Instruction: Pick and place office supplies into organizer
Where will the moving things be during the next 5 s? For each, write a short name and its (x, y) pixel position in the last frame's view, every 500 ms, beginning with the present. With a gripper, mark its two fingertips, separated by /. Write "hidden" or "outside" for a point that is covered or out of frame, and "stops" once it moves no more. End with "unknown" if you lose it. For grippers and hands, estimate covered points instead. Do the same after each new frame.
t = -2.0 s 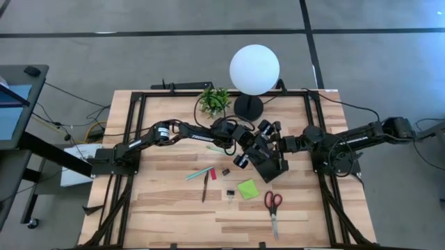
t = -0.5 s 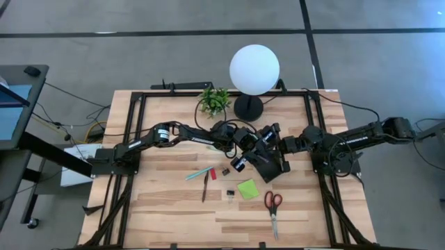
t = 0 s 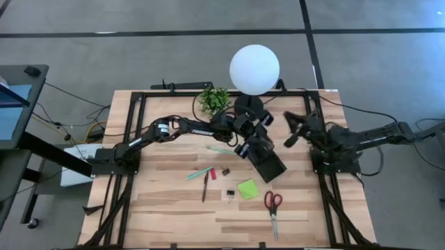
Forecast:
robot's left gripper: (272, 144)/(271, 146) (280, 136)/(279, 137) (284, 133)/(284, 134) (286, 135)/(286, 136) (286, 134)/(286, 137) (286, 131)/(286, 136) (269, 125)/(267, 129) (218, 137)/(218, 141) (198, 135)/(198, 138) (188, 137)/(188, 141) (195, 144)/(195, 147)
robot's right gripper: (284, 114)/(285, 112) (290, 120)/(290, 120) (289, 125)/(289, 125) (289, 127)/(289, 127) (289, 127)/(289, 127) (289, 127)/(289, 127) (289, 140)/(289, 140) (289, 150)/(289, 150) (284, 159)/(284, 159) stops

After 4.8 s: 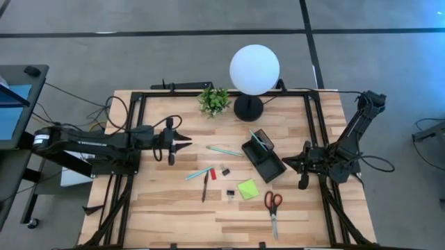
teal pencil: (225, 151) (225, 151) (225, 151) (225, 151) (225, 151) (225, 151) (225, 152) (225, 152) (225, 155) (227, 159) (228, 162)
robot's left gripper: (192, 139)/(193, 142) (204, 144)/(204, 150) (214, 146)/(212, 154) (211, 145)/(209, 152) (216, 145)/(214, 152) (217, 151)/(216, 158) (217, 153)/(217, 160) (217, 157)/(217, 158) (219, 160)/(219, 160) stops
robot's right gripper: (282, 159)/(282, 159) (282, 159)/(282, 159) (282, 160)/(282, 160) (281, 156)/(281, 156) (280, 155)/(280, 155) (280, 155)/(280, 155) (280, 156)/(280, 156) (280, 156)/(280, 156) (280, 156)/(280, 156) (278, 164)/(278, 164) (254, 173)/(255, 167)

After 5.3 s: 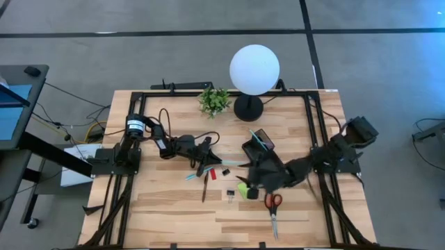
teal pencil: (229, 162) (229, 163) (230, 164) (231, 165) hidden (234, 164) (243, 150) (257, 147) (268, 144) hidden (259, 144)
robot's left gripper: (222, 162)/(222, 163) (223, 163)/(223, 164) (224, 164)/(224, 165) (223, 165)/(223, 165) (224, 166)/(224, 168) (227, 160)/(225, 164) (222, 145)/(220, 151) (218, 148)/(215, 154) stops
robot's right gripper: (236, 175)/(238, 166) (236, 174)/(237, 165) (234, 167)/(235, 159) (234, 166)/(235, 163) (235, 167)/(235, 167) (240, 171)/(240, 170) (256, 153)/(257, 152) (271, 148)/(271, 147) (291, 146)/(291, 145) (285, 150)/(285, 150) (276, 145)/(277, 145)

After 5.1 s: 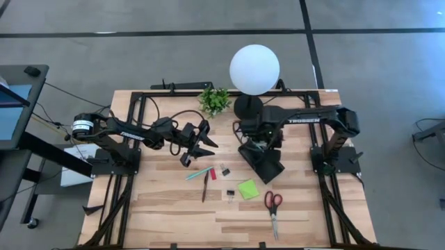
teal pencil: (259, 144) (261, 144) (266, 147) stops
robot's left gripper: (218, 147)/(215, 154) (219, 147)/(216, 154) (210, 158)/(205, 164) (200, 151)/(199, 157) (182, 151)/(183, 158) (182, 159)/(184, 164) (190, 163)/(193, 168) (190, 171)/(193, 176) (190, 172)/(193, 177) (191, 173)/(193, 178) (197, 170)/(200, 175)
robot's right gripper: (276, 146)/(276, 145) (274, 142)/(274, 138) (270, 139)/(271, 136) (272, 150)/(274, 146) (263, 171)/(266, 167) (261, 168)/(264, 165) (259, 162)/(262, 159) stops

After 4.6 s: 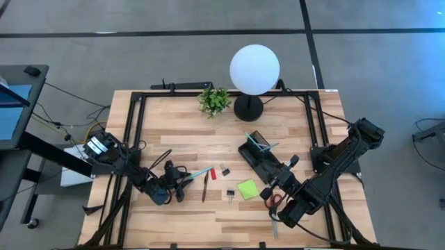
teal pen: (200, 173) (200, 173) (200, 173) (200, 173) (200, 173) (201, 172) (204, 170) (209, 166) (228, 148) (242, 138) (251, 137)
robot's left gripper: (192, 174)/(194, 179) (197, 171)/(200, 176) (198, 174)/(200, 179) (197, 173)/(199, 179) (197, 172)/(200, 177) (197, 173)/(198, 174) (199, 172)/(200, 173) (209, 167)/(209, 168) (225, 148)/(225, 149) (230, 120)/(230, 121) (248, 135)/(247, 136)
robot's right gripper: (259, 163)/(262, 160) (259, 163)/(262, 160) (259, 162)/(261, 159) (258, 162)/(261, 159) (258, 162)/(261, 159) (258, 162)/(261, 159) (259, 161)/(261, 158) (259, 164)/(261, 161) (261, 173)/(263, 169) (263, 182)/(265, 178) (273, 201)/(275, 197)

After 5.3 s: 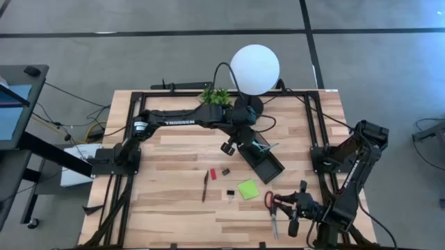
robot's left gripper: (248, 139)/(248, 140) (251, 140)/(251, 141) (252, 140)/(251, 141) (259, 140)/(256, 143) (257, 131)/(255, 135) (221, 133)/(219, 137) (189, 146)/(189, 151) (191, 164)/(192, 168) (204, 182)/(206, 185) (199, 191)/(202, 194) (197, 197)/(200, 200)
robot's right gripper: (273, 202)/(274, 198) (273, 202)/(274, 198) (273, 202)/(274, 199) (273, 202)/(274, 198) (274, 203)/(275, 199) (278, 203)/(279, 201) (274, 202)/(275, 200) (265, 188)/(266, 186) (254, 156)/(255, 154) (244, 149)/(245, 147) (228, 147)/(229, 146)

